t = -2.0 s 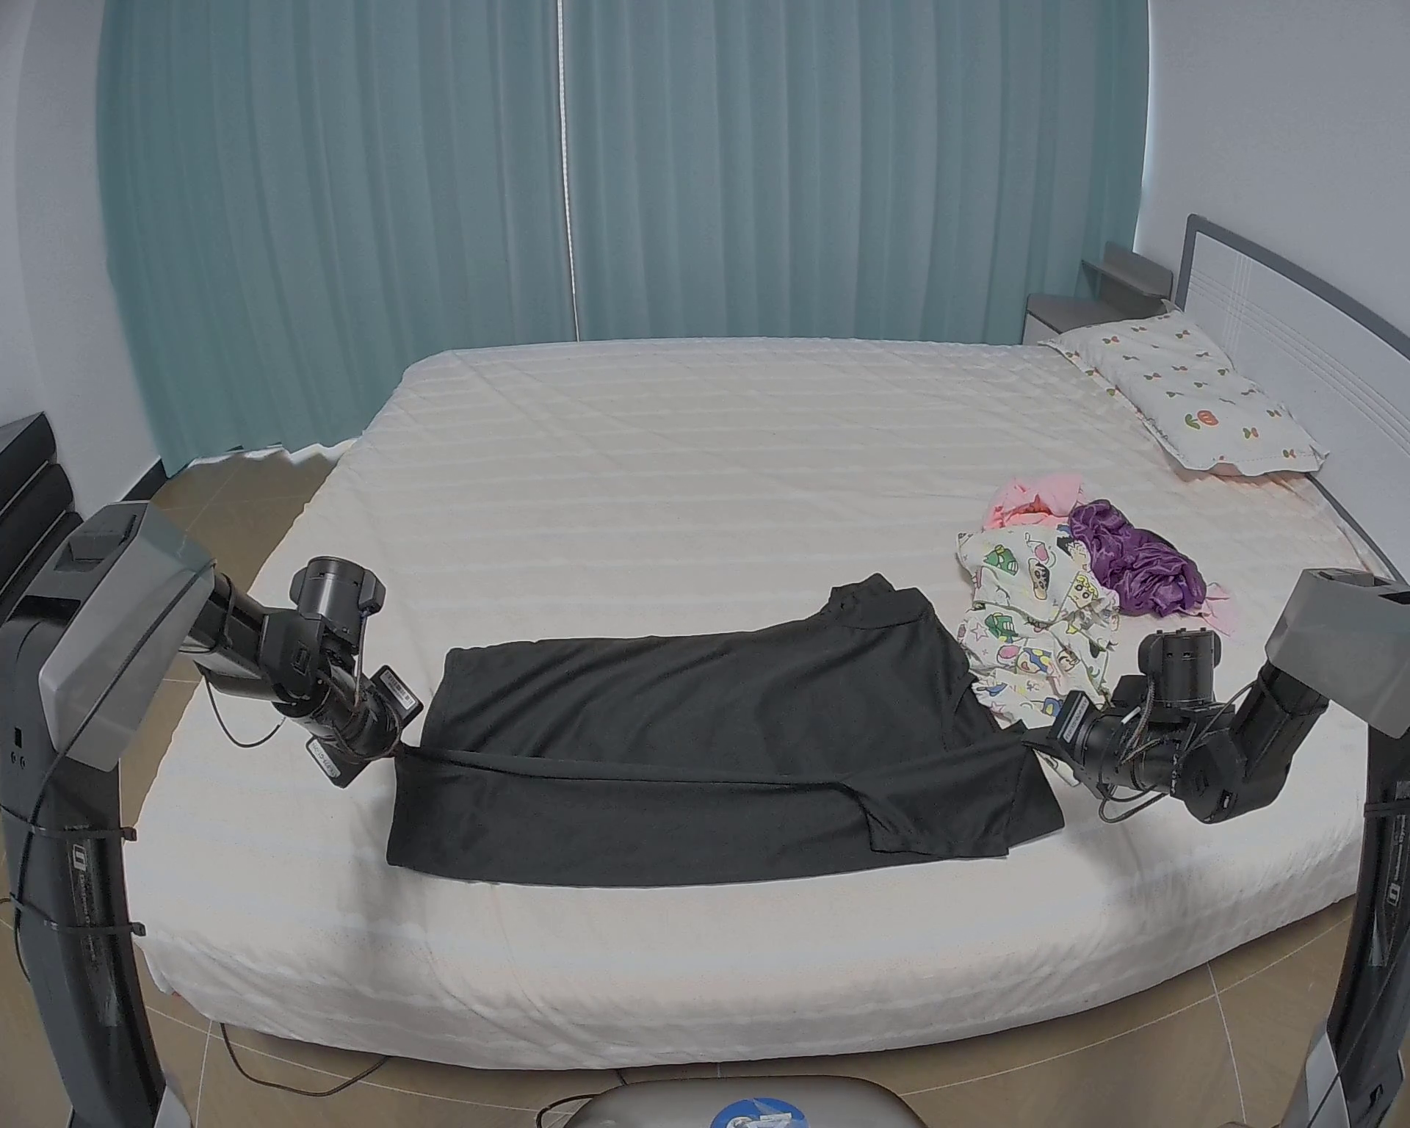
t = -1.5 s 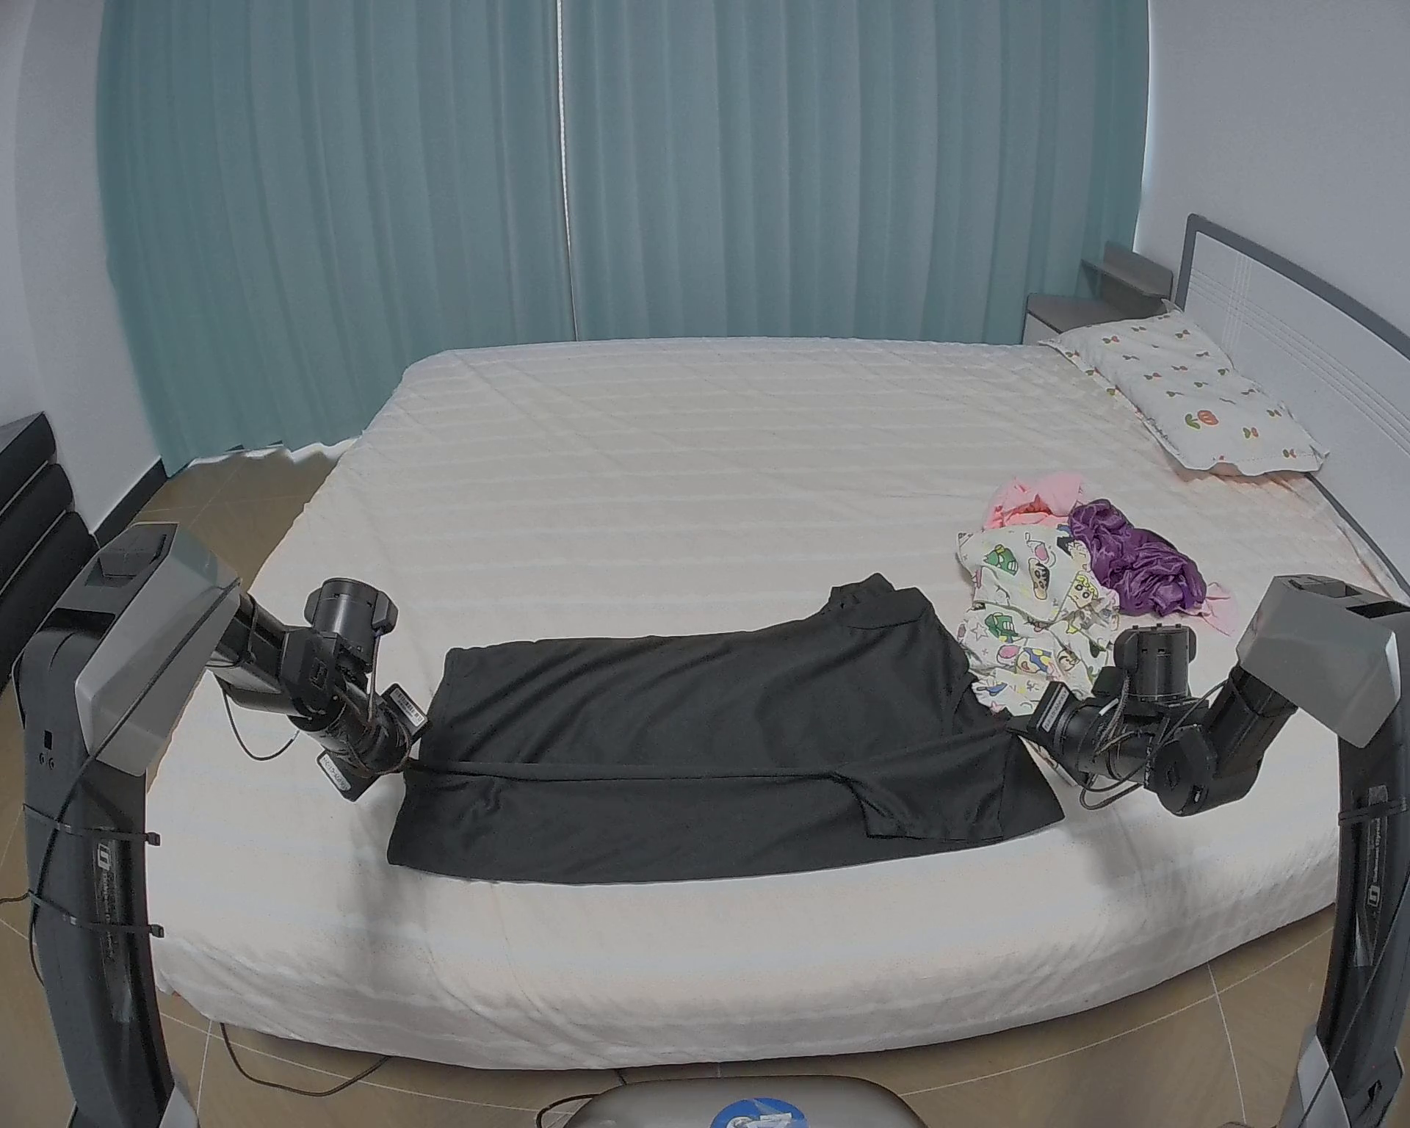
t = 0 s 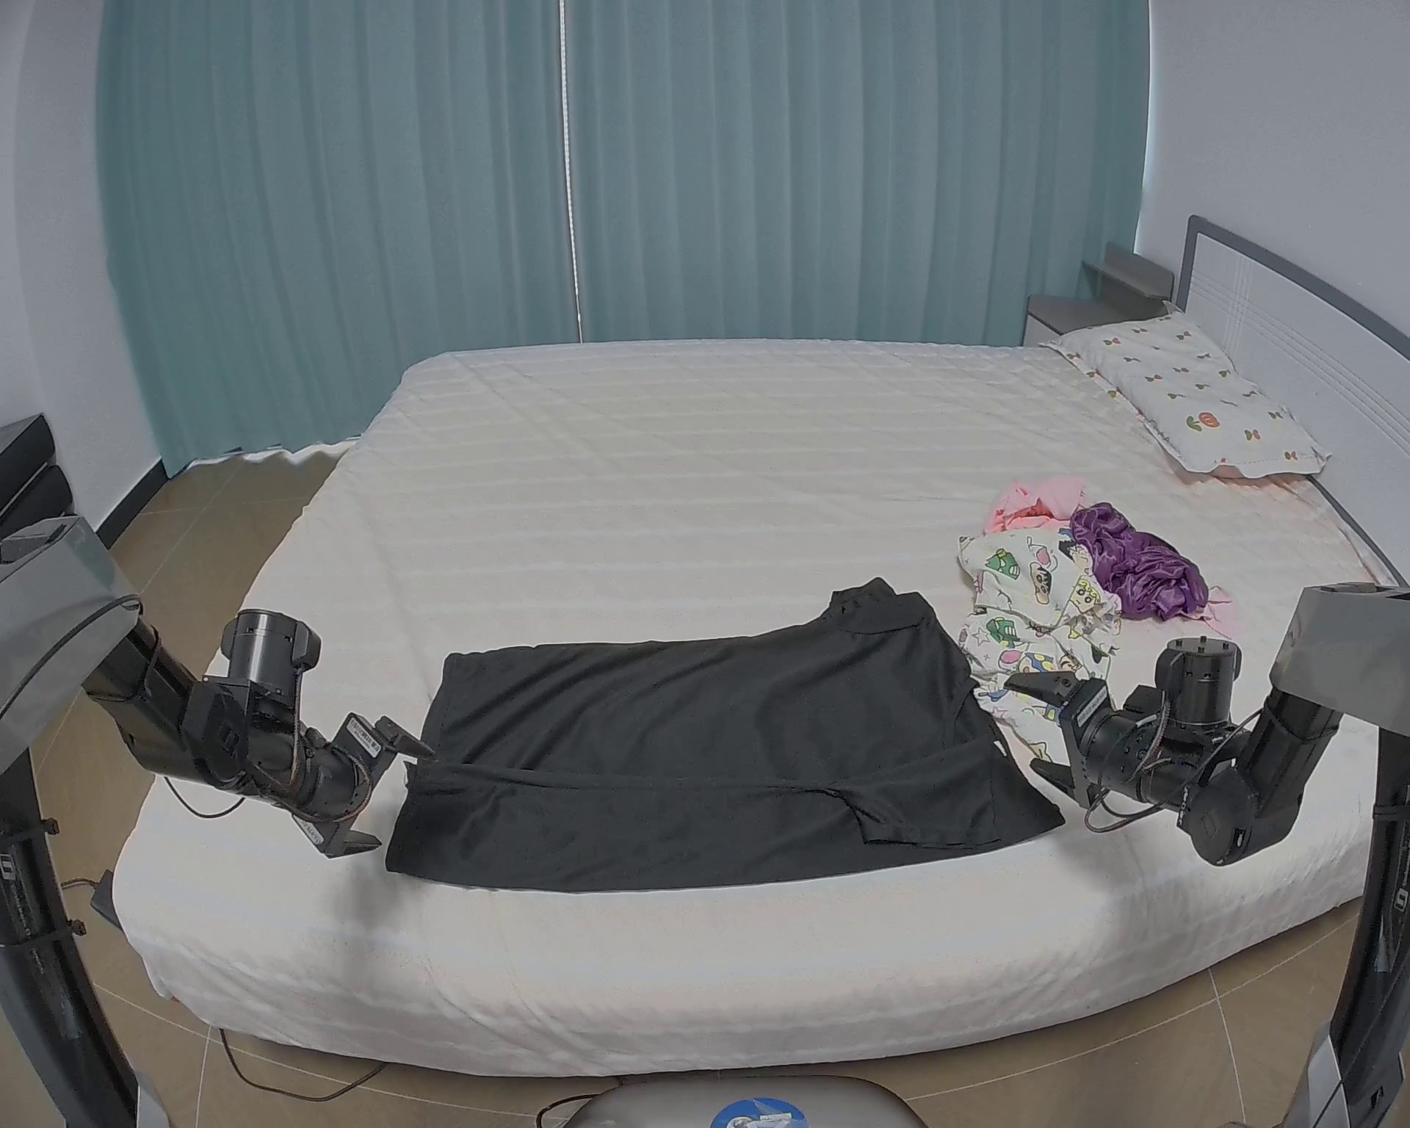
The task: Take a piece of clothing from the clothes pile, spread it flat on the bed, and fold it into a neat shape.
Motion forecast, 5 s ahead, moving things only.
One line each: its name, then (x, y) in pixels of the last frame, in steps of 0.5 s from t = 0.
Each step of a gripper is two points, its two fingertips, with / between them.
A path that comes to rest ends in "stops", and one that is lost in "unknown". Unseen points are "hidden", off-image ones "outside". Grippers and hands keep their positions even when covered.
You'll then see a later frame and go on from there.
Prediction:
black T-shirt: (727, 754) (728, 783) (727, 807) (716, 810) (705, 813) (705, 813) (707, 787) (707, 775) stops
robot's left gripper: (379, 841)/(430, 758) (376, 842)/(426, 758) (383, 837)/(431, 751) (380, 787)/(425, 702) (383, 803)/(429, 721) (368, 888)/(416, 806) (354, 898)/(404, 818) (379, 886)/(439, 817) (387, 901)/(454, 839) (400, 886)/(440, 850) (415, 861)/(418, 858)
robot's right gripper: (1012, 682)/(1035, 760) (1003, 705)/(1029, 782) (1001, 707)/(1027, 783) (998, 710)/(1026, 785) (997, 715)/(1026, 789) (996, 731)/(1035, 805) (996, 755)/(1037, 828) (990, 762)/(1030, 833) (986, 766)/(1024, 835) (974, 782)/(1016, 849) (949, 820)/(1002, 882)

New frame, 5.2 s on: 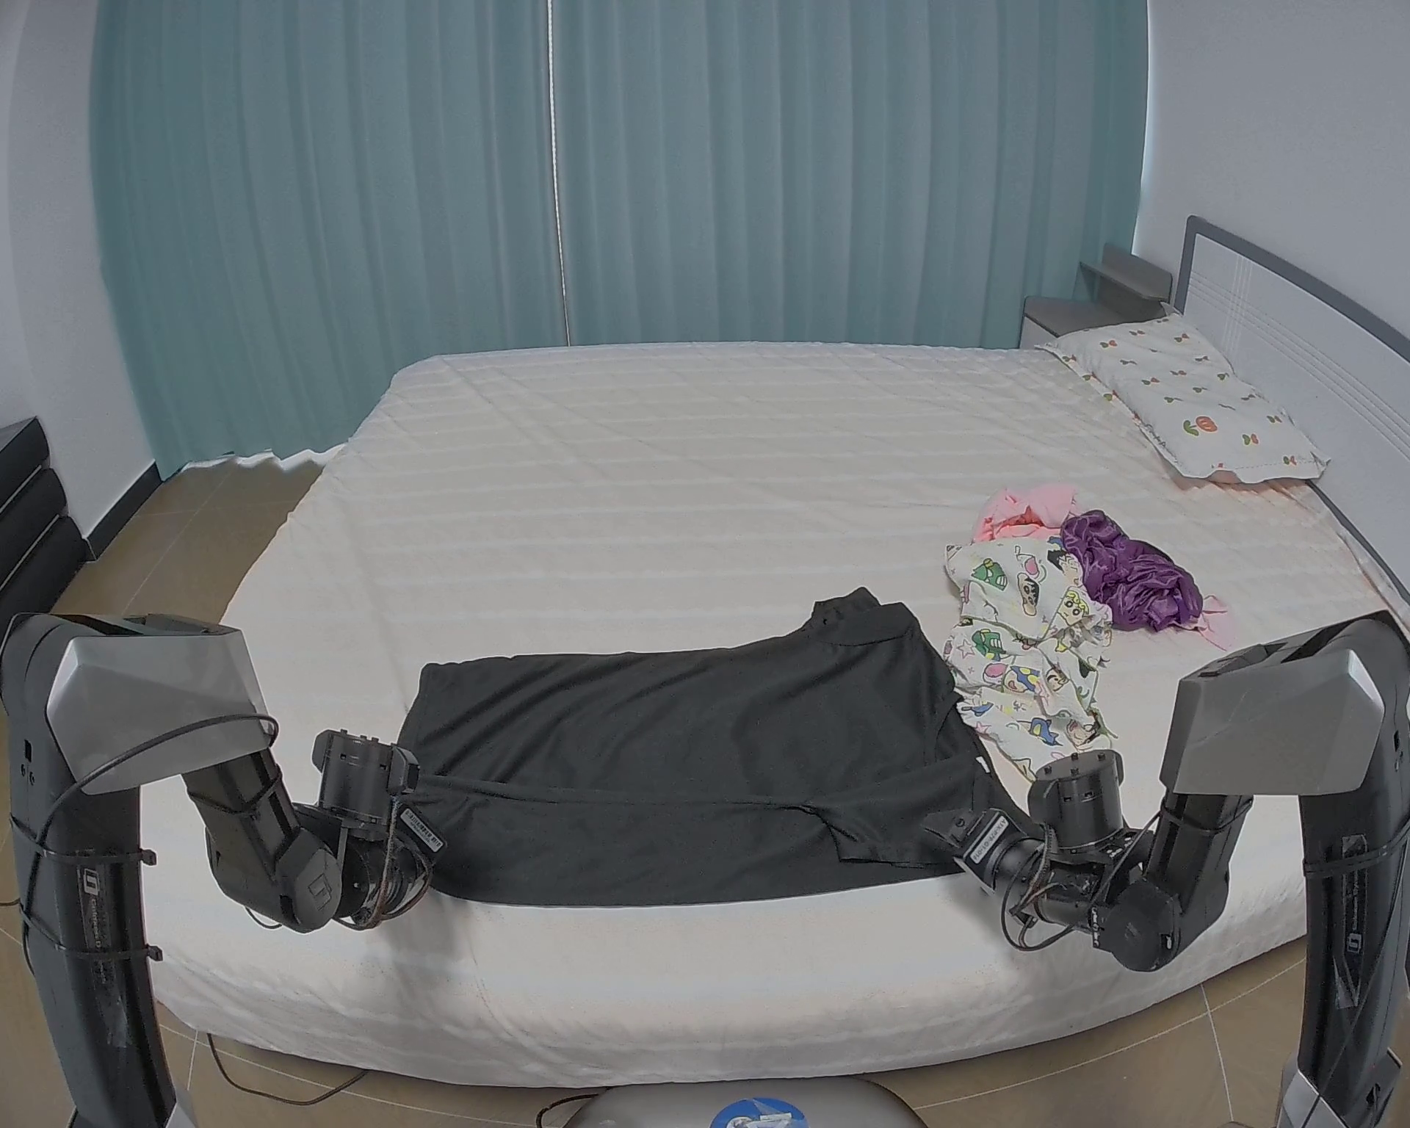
black T-shirt: (707, 767) (707, 767) (707, 767) (707, 767) (707, 769) (707, 774) (707, 782) (705, 791) (703, 800) (703, 804) (698, 846)
robot's left gripper: (418, 860)/(421, 856) (416, 855)/(419, 851) (416, 855)/(419, 851) (414, 855)/(418, 851) (396, 857)/(400, 853) (384, 863)/(388, 860) (371, 901)/(376, 898) (365, 928)/(395, 910) (332, 921)/(405, 868) (334, 900)/(399, 839) (337, 856)/(396, 789)
robot's right gripper: (931, 812)/(988, 872) (920, 806)/(982, 861) (922, 809)/(979, 857) (963, 833)/(967, 837) (977, 843)/(981, 847) (990, 849)/(994, 852) (993, 881)/(997, 884) (970, 894)/(1000, 910) (978, 844)/(1049, 890) (949, 798)/(1016, 848) (952, 780)/(1009, 839)

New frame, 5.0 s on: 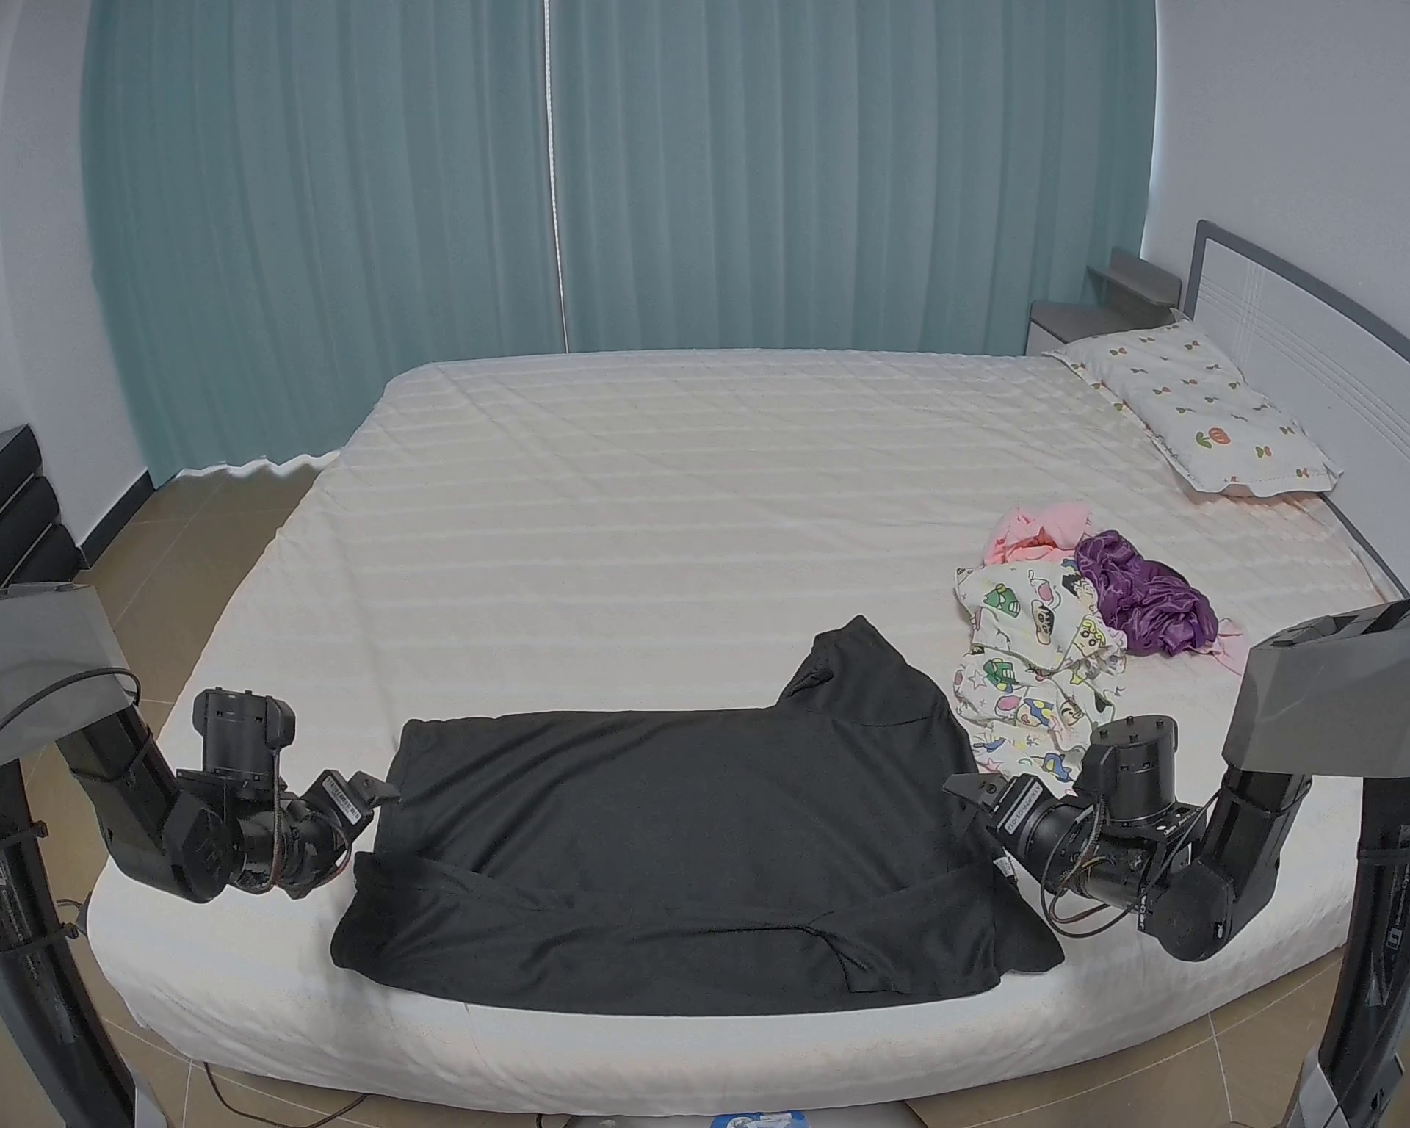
robot's left gripper: (337, 856)/(396, 789) (347, 818)/(405, 750) (370, 766)/(432, 707) (395, 734)/(463, 697) (394, 752)/(461, 716) (414, 737)/(429, 729) (410, 719)/(414, 716) (402, 716)/(405, 713) (397, 717)/(401, 714) (392, 710)/(395, 707) (371, 694)/(375, 690)
robot's right gripper: (952, 780)/(1009, 839) (951, 792)/(1009, 850) (949, 799)/(1010, 853) (950, 808)/(1019, 851) (944, 773)/(1015, 815) (925, 705)/(998, 745) (893, 692)/(968, 712) (893, 666)/(963, 688) (892, 682)/(936, 697) (920, 666)/(924, 668) (928, 640)/(932, 642)

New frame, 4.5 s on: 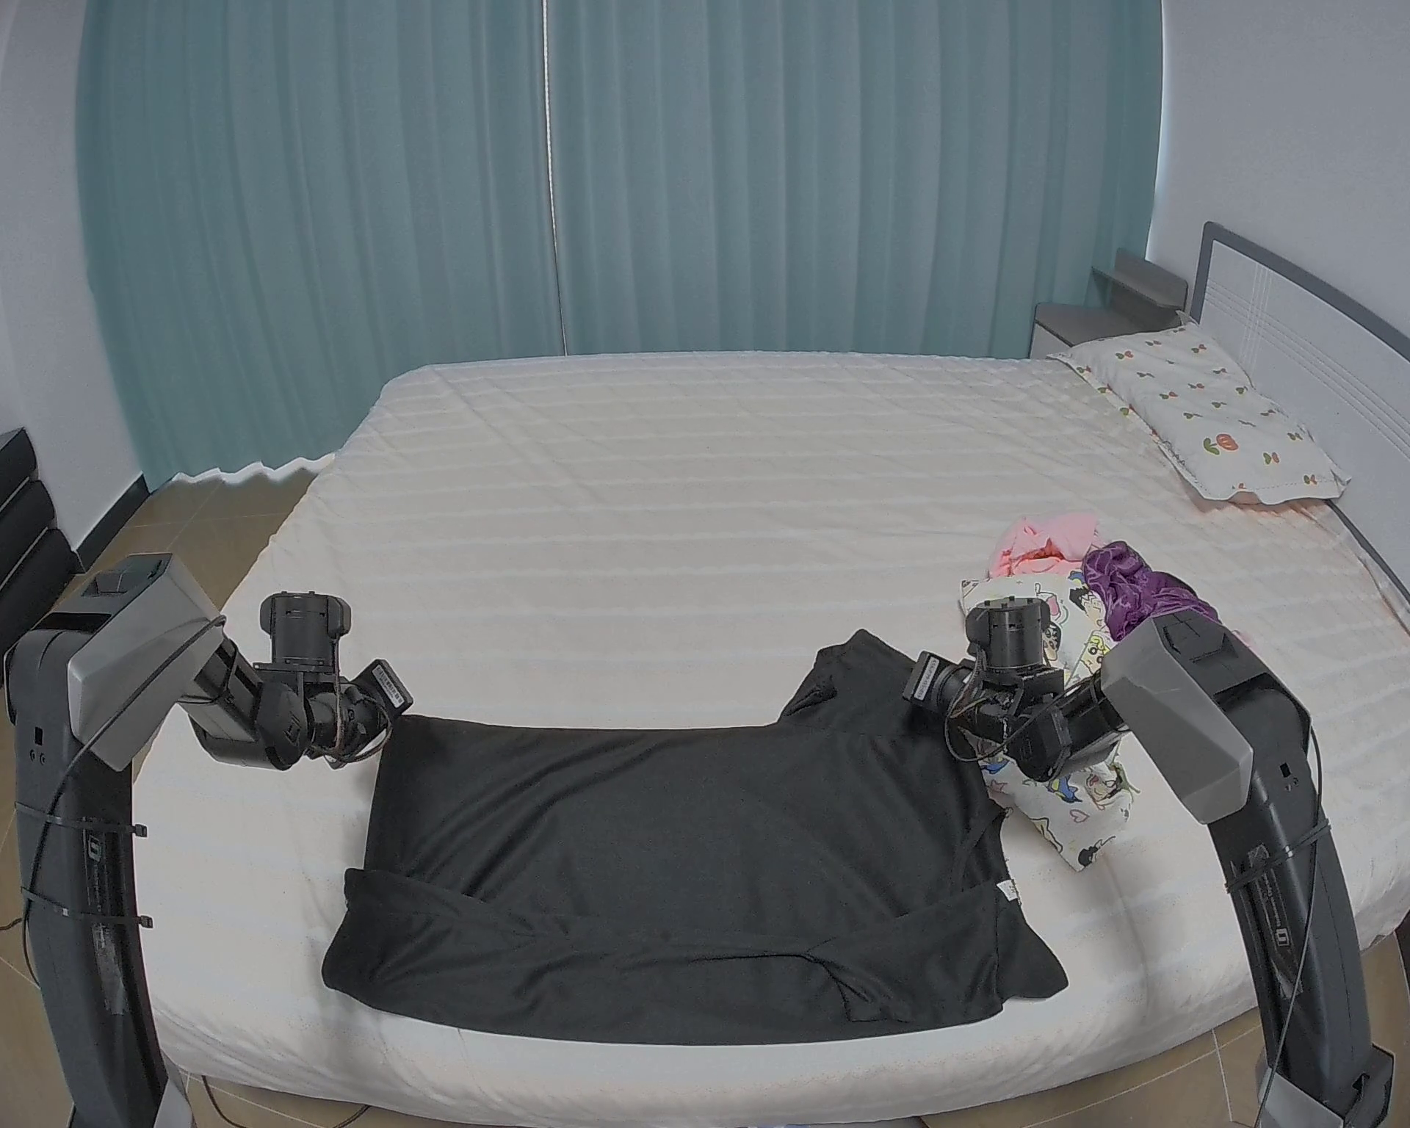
black T-shirt: (698, 866) (697, 860) (696, 854) (698, 849) (697, 850) (695, 864) (693, 888) (692, 916) stops
robot's left gripper: (392, 710)/(395, 707) (371, 694)/(375, 690) (370, 694)/(373, 691) (368, 695)/(371, 692) (363, 691)/(366, 688) (356, 708)/(360, 704) (341, 770)/(345, 768) (329, 840)/(333, 838) (336, 879)/(341, 878) (299, 903)/(373, 873) (296, 861)/(347, 795)
robot's right gripper: (920, 666)/(924, 668) (928, 640)/(932, 642) (944, 629)/(947, 631) (948, 624)/(952, 625) (952, 629)/(955, 631) (969, 663)/(972, 665) (986, 738)/(990, 740) (989, 810)/(993, 810) (975, 857)/(985, 857) (938, 811)/(1014, 820) (906, 804)/(981, 818)

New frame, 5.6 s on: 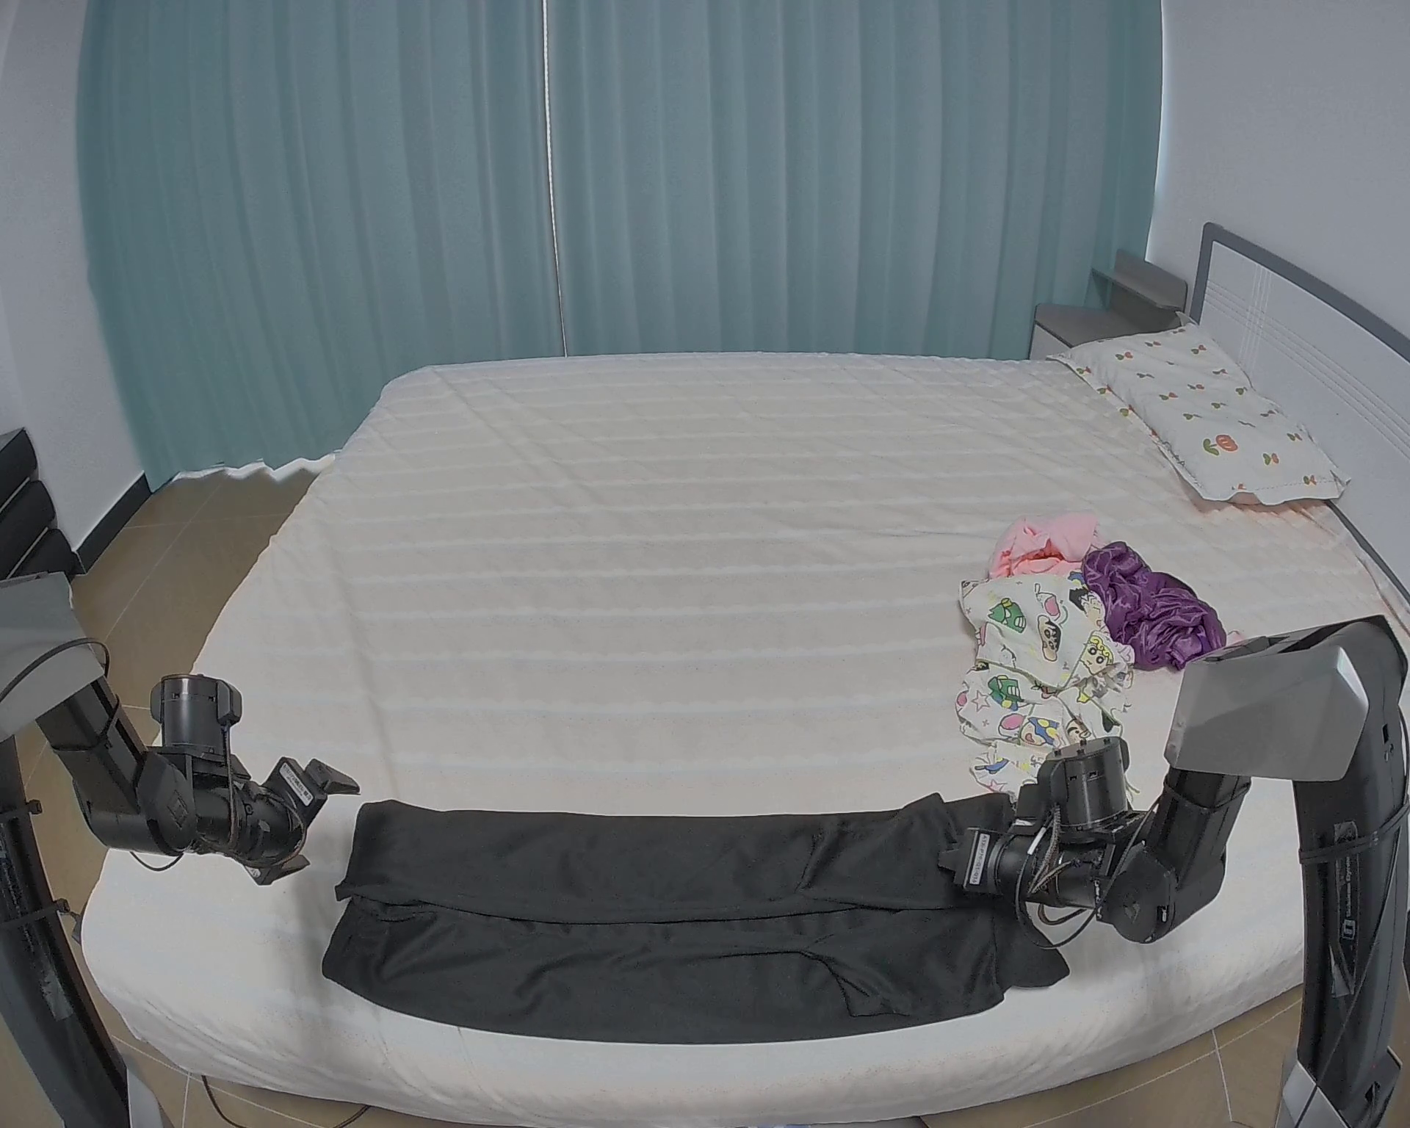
robot's left gripper: (308, 858)/(357, 788) (312, 867)/(362, 798) (315, 868)/(365, 799) (317, 869)/(368, 800) (318, 869)/(369, 801) (318, 870)/(369, 801) (318, 870)/(369, 802) (318, 871)/(369, 801) (318, 871)/(369, 802) (318, 874)/(369, 805) (322, 888)/(372, 818)
robot's right gripper: (948, 851)/(954, 852) (971, 860)/(978, 861) (908, 776)/(985, 792) (799, 795)/(887, 792) (815, 816)/(840, 813) (806, 803)/(811, 802) (811, 777)/(899, 780) (873, 798)/(955, 814) (929, 805)/(933, 807) (921, 793)/(959, 805) (946, 802)/(1018, 843)

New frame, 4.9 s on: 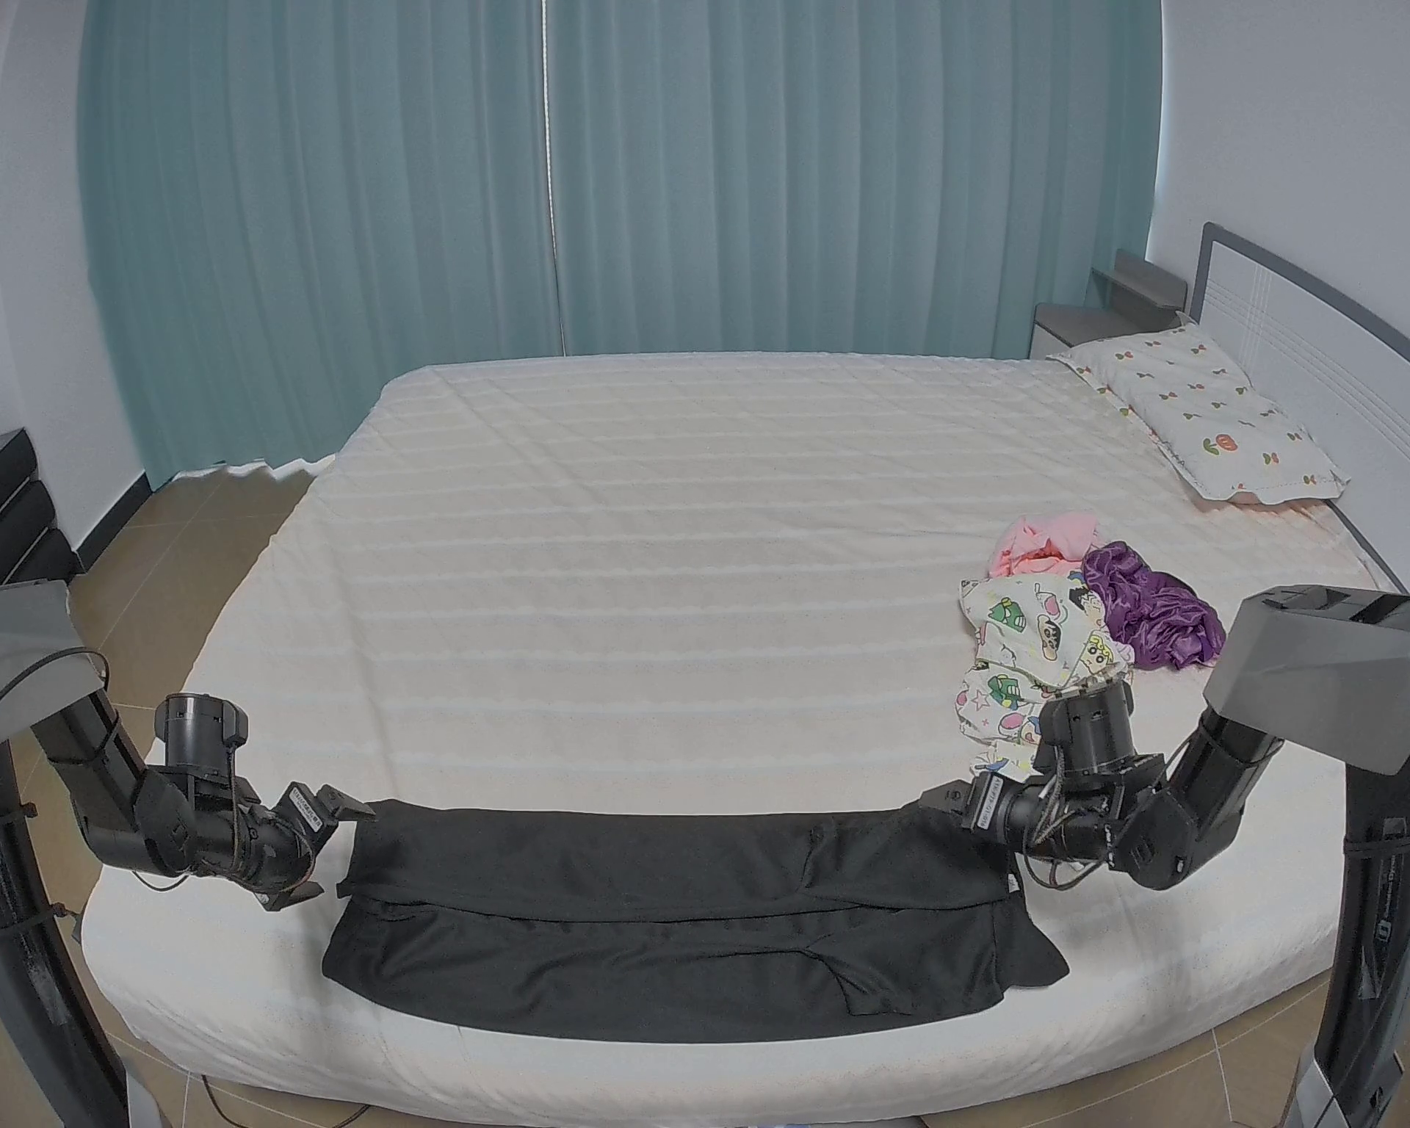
black T-shirt: (692, 919) (694, 877) stops
robot's left gripper: (322, 886)/(372, 816) (315, 894)/(376, 838) (321, 887)/(391, 850) (348, 889)/(374, 879) (334, 908)/(338, 906) (307, 926)/(360, 910) (293, 843)/(361, 796) (338, 781)/(400, 727) (364, 782)/(424, 733) (380, 757)/(384, 753) (369, 766)/(385, 749)
robot's right gripper: (934, 797)/(1009, 831) (970, 796)/(1032, 848) (978, 810)/(1038, 860) (981, 826)/(1042, 875) (982, 830)/(1043, 879) (982, 831)/(1043, 879) (979, 832)/(1041, 881) (973, 843)/(1036, 890) (963, 834)/(1026, 880) stops

